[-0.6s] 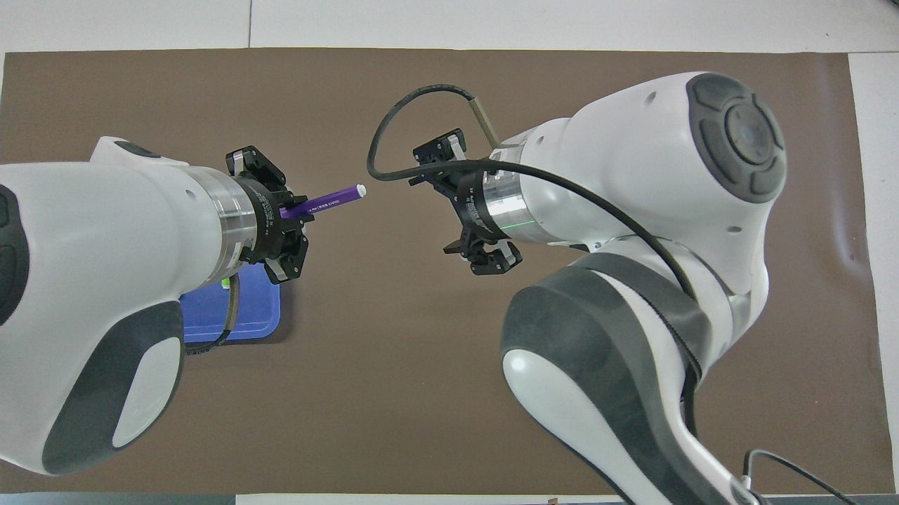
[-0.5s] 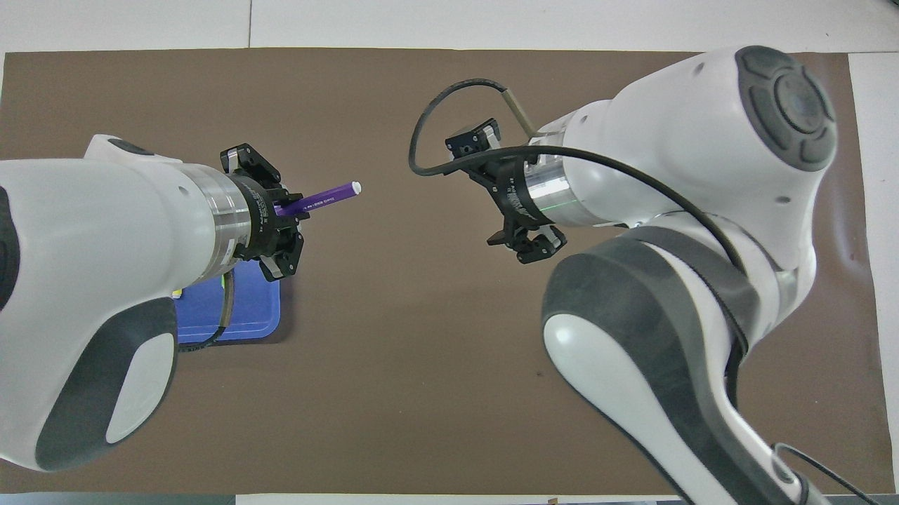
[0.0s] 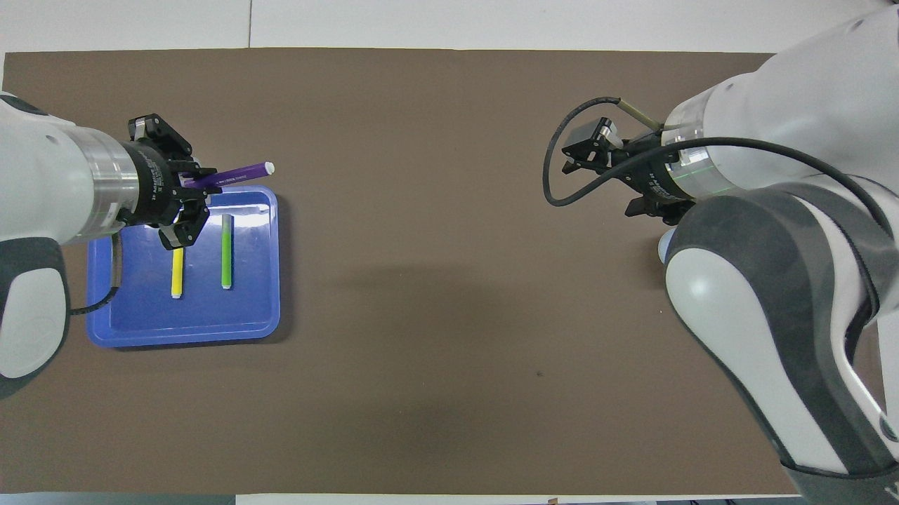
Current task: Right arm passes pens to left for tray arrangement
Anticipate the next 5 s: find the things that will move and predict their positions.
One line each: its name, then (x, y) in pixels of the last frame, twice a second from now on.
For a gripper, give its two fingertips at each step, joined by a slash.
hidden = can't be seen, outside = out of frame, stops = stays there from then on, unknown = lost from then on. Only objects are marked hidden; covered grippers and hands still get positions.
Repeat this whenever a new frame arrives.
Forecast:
purple pen: (230, 175) (191, 210) (152, 245) (131, 265) (136, 267) (138, 270) (134, 271) stops
robot's left gripper: (210, 172)/(214, 187) (146, 199)/(142, 211) (138, 241)/(130, 247) (141, 255)/(132, 257) (146, 256)/(137, 258) (158, 258)/(130, 262) (164, 254)/(116, 262) (163, 254)/(116, 261) (124, 232)/(68, 239) (118, 238)/(51, 241) (82, 257)/(6, 264)
robot's right gripper: (627, 205)/(569, 165) (778, 191)/(711, 176) (851, 197)/(778, 186) (878, 209)/(797, 200) (844, 211)/(764, 207) stops

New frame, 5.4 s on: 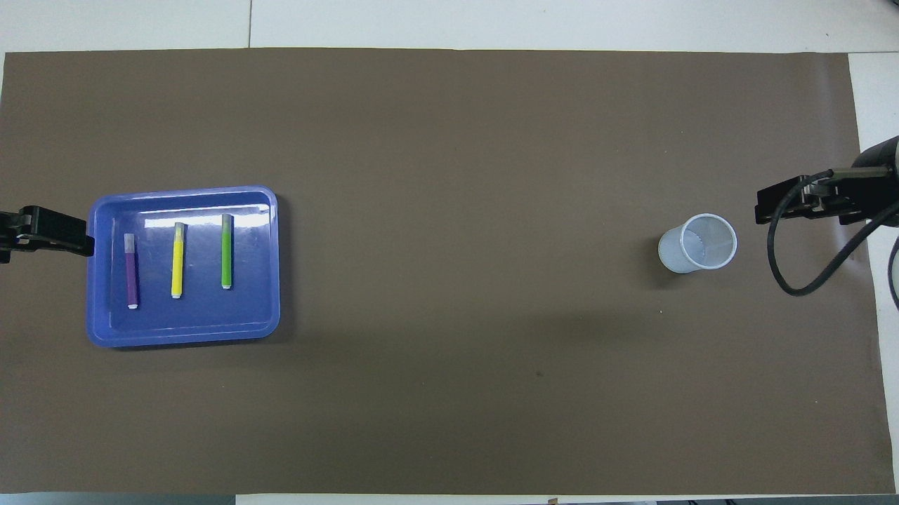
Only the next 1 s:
robot's left gripper: (87, 245)/(10, 252) (102, 245)/(27, 251) (112, 244)/(36, 248)

